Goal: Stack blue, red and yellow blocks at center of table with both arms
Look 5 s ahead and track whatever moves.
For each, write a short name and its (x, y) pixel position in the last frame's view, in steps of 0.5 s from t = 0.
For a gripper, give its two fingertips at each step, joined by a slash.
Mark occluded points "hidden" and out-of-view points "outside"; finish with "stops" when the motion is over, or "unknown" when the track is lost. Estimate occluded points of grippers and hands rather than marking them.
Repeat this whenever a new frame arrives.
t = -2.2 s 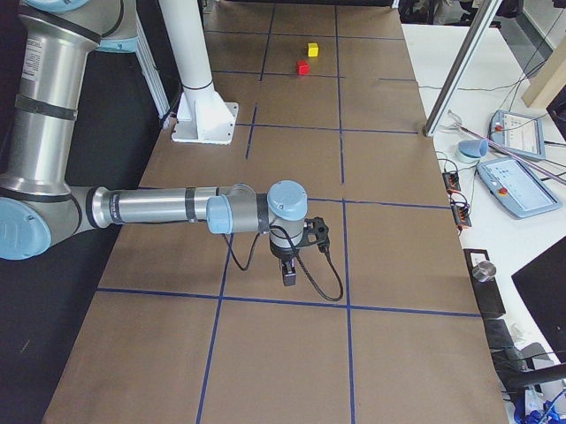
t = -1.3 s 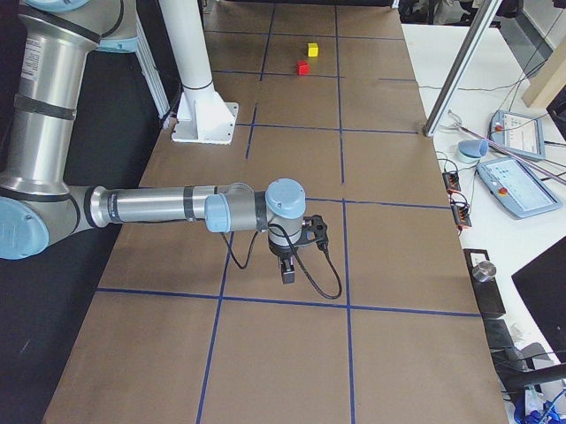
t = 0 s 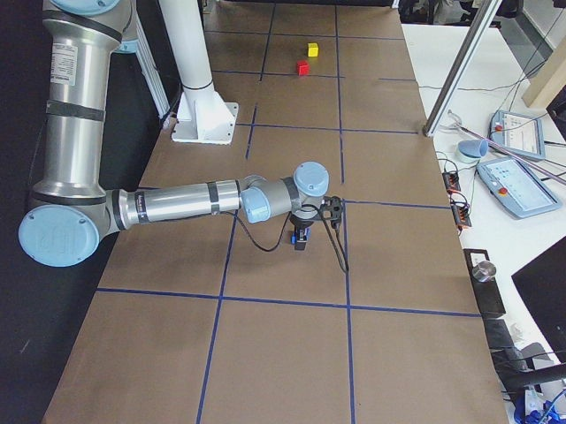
blue block: (300, 238) (300, 238) (300, 238) (301, 231) (306, 212) (310, 192) (311, 160) (310, 122) (308, 122) stops
robot's right gripper: (297, 219)/(297, 245) (303, 217)/(300, 239) (304, 219)/(299, 240) (302, 224)/(298, 245) (300, 231)/(297, 245) (308, 199)/(306, 211) (306, 143)/(305, 154) (310, 118)/(308, 127) (308, 118)/(306, 127) (305, 117)/(303, 126) (306, 105)/(304, 120)

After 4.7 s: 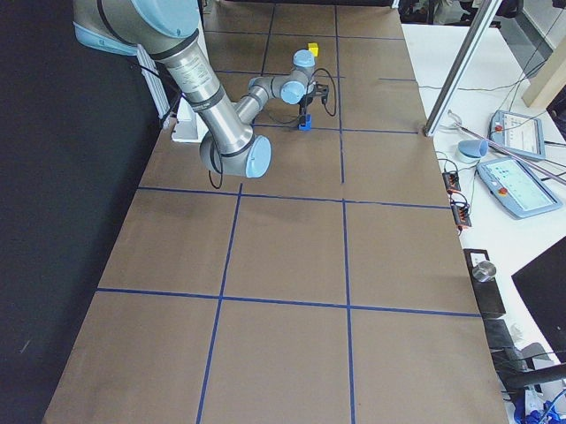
robot's left gripper: outside (312, 4)/(309, 9) (305, 27)/(307, 32) (299, 52)/(304, 58) (297, 60)/(302, 67) (299, 64)/(304, 71) (301, 69)/(304, 74) (307, 82)/(309, 87) (308, 101)/(308, 107) (307, 104)/(305, 111) (304, 109)/(302, 116)
robot's right gripper: (304, 114)/(303, 125) (307, 103)/(304, 119) (299, 119)/(297, 137) (296, 126)/(294, 144) (294, 126)/(293, 144) (294, 126)/(292, 144) (294, 125)/(292, 142) (298, 132)/(297, 151) (302, 141)/(302, 161) stops

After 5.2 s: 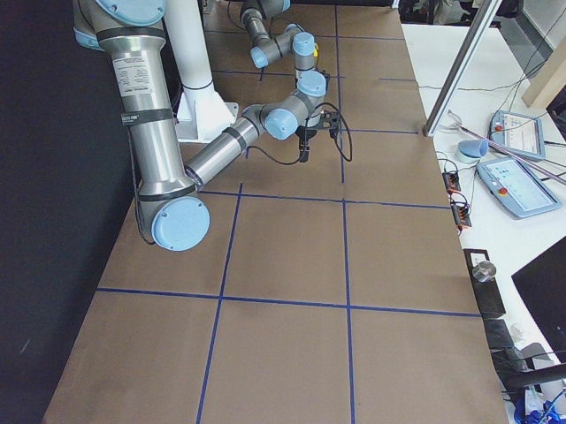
robot's left gripper: (304, 110)/(302, 117) (305, 110)/(303, 117) (306, 110)/(304, 117) (306, 105)/(303, 118) (312, 87)/(308, 98) (317, 55)/(311, 64) (312, 29)/(310, 38) (311, 25)/(313, 33) (314, 34)/(317, 41) (309, 43)/(312, 50) (309, 44)/(311, 52)

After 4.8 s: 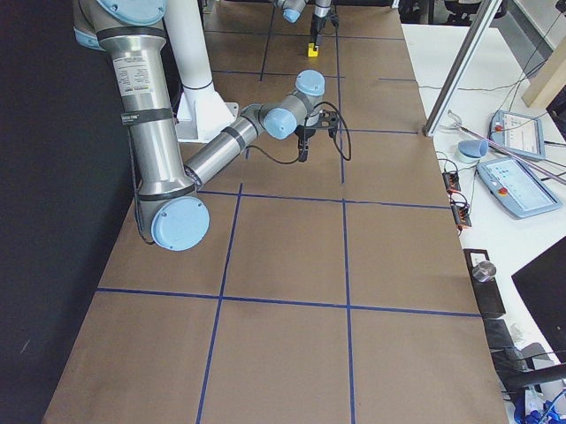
yellow block: (312, 49) (312, 49) (313, 54) (315, 61) (317, 66) hidden hidden hidden hidden hidden hidden
robot's left gripper: (308, 44)/(311, 52) (308, 45)/(311, 53) (312, 49)/(313, 54) (321, 55)/(321, 59) (312, 74)/(310, 79) (306, 93)/(304, 100) (306, 100)/(304, 107) stops
robot's right gripper: (302, 140)/(301, 160) (301, 139)/(301, 159) (301, 139)/(301, 160) (305, 143)/(304, 164) (306, 157)/(306, 178) stops

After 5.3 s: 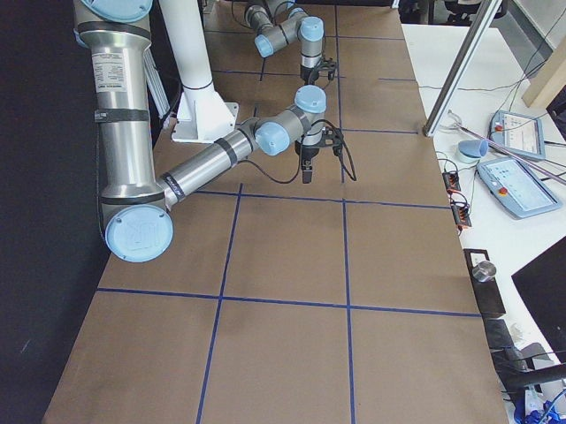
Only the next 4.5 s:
robot's left gripper: (308, 94)/(305, 107) (310, 68)/(307, 79) (308, 38)/(303, 47) (313, 7)/(305, 16) outside outside stops
robot's right gripper: (305, 160)/(306, 182) (306, 165)/(307, 187) (305, 191)/(308, 215) (293, 226)/(298, 254) (289, 233)/(295, 262) (287, 237)/(293, 267) (284, 240)/(290, 269) (284, 241)/(289, 271) (281, 247)/(286, 275) (278, 244)/(282, 273)

